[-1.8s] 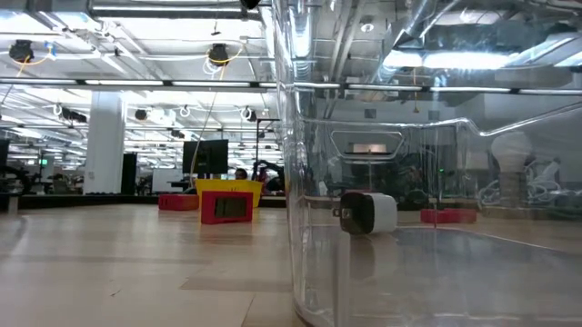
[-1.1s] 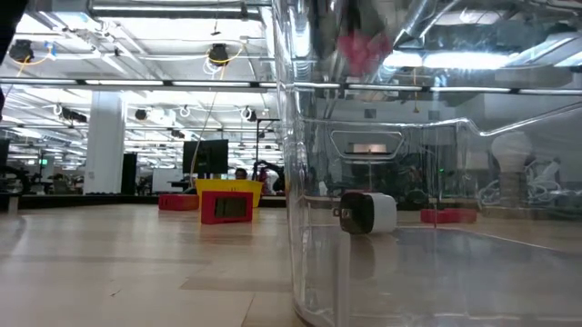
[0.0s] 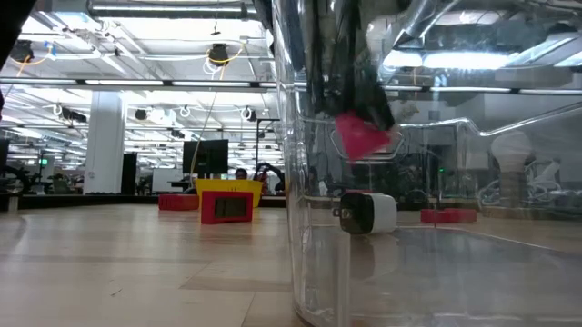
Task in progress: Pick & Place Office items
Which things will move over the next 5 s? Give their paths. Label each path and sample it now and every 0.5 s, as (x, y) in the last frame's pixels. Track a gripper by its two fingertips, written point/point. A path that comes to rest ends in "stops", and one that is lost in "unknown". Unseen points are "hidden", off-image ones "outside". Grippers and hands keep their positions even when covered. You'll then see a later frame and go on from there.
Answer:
pink and white USB charger: (366, 135) (366, 158) (366, 158) (384, 218) stops
robot's left gripper: (380, 142)/(383, 130) (380, 165)/(383, 156) (381, 165)/(385, 152) (387, 137)/(392, 123) (298, 30)/(299, 17) (163, 89)/(158, 78) (169, 96)/(163, 85) (155, 88)/(143, 77) (174, 61)/(165, 49) (200, 116)/(208, 112) (162, 151)/(182, 151)
robot's right gripper: outside outside outside outside outside outside outside/(464, 18) outside outside outside outside

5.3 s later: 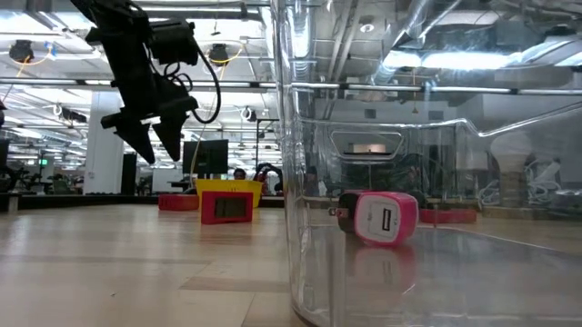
red rectangular wall charger: (179, 202) (179, 202) (179, 202) (179, 202) (180, 202) (181, 202) (181, 202) (174, 203) (172, 181) (175, 142) (178, 102)
robot's left gripper: (155, 162)/(177, 160) (158, 186)/(185, 185) (167, 196)/(192, 196) (167, 198)/(191, 198) (166, 207)/(189, 208) (173, 205)/(194, 205) (175, 205)/(191, 205) (170, 206)/(186, 207) (155, 194)/(171, 192) (160, 171)/(172, 163) (175, 136)/(181, 117)

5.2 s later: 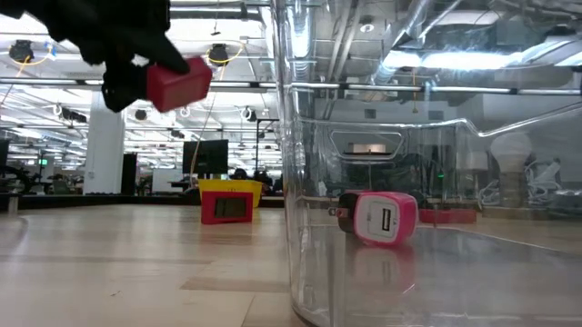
red rectangular wall charger: (179, 84) (198, 39) (246, 10) (305, 3) (358, 7) (401, 17) (404, 45) (397, 73) (379, 114) (379, 116) (418, 193)
robot's left gripper: (187, 102)/(189, 75) (210, 52)/(206, 21) (263, 20)/outside outside (386, 33)/outside (410, 18)/outside (399, 64)/(424, 13) (386, 102)/(410, 65) (371, 136)/(391, 111) (368, 138)/(392, 111) (371, 135)/(397, 105)

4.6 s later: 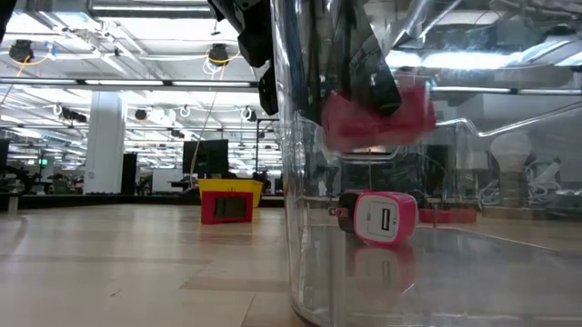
red rectangular wall charger: (379, 116) (427, 213) stops
robot's left gripper: (368, 138)/(392, 110) (376, 131)/(402, 99) (316, 43)/(333, 24) (185, 86)/(182, 72) (201, 81)/(193, 60) (204, 102)/(200, 93) (188, 125)/(184, 118) (160, 105)/(151, 94) (157, 95)/(149, 86) (158, 103)/(150, 93) (160, 103)/(154, 94)
robot's right gripper: outside outside outside outside outside (455, 1)/(441, 25) outside/(430, 11) outside/(428, 11) (404, 39)/(406, 56) (378, 126)/(388, 134) (349, 155)/(361, 158)

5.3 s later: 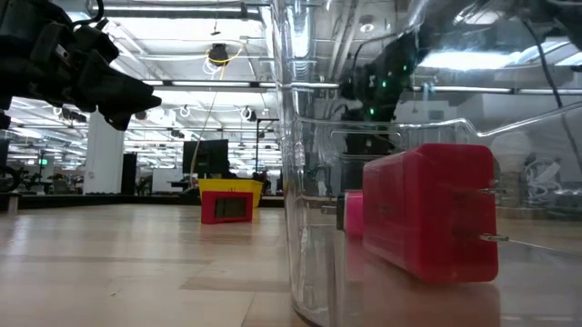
red rectangular wall charger: hidden hidden hidden hidden hidden hidden hidden hidden (375, 188) (363, 153) (378, 84)
robot's right gripper: (349, 174)/(362, 177) (342, 191)/(356, 194) (352, 196)/(366, 197) (351, 194)/(367, 194) (356, 179)/(375, 180) (352, 189)/(372, 191) (359, 202)/(380, 203) (361, 203)/(378, 204) (366, 202)/(380, 201) (352, 150)/(365, 153) (361, 71)/(372, 88)

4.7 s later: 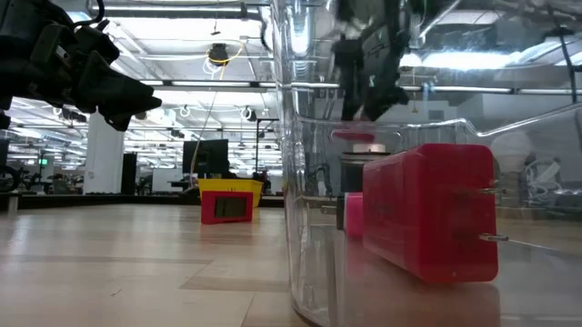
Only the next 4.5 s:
red rectangular wall charger: (356, 130) (393, 53) (452, 61) (480, 95) (507, 129) (520, 227) (521, 230) stops
robot's right gripper: (344, 122)/(357, 129) (385, 41)/(394, 68) (445, 42)/(443, 86) (492, 117)/(479, 146) (486, 117)/(474, 146) (487, 113)/(473, 147) (448, 44)/(446, 82) outside outside outside

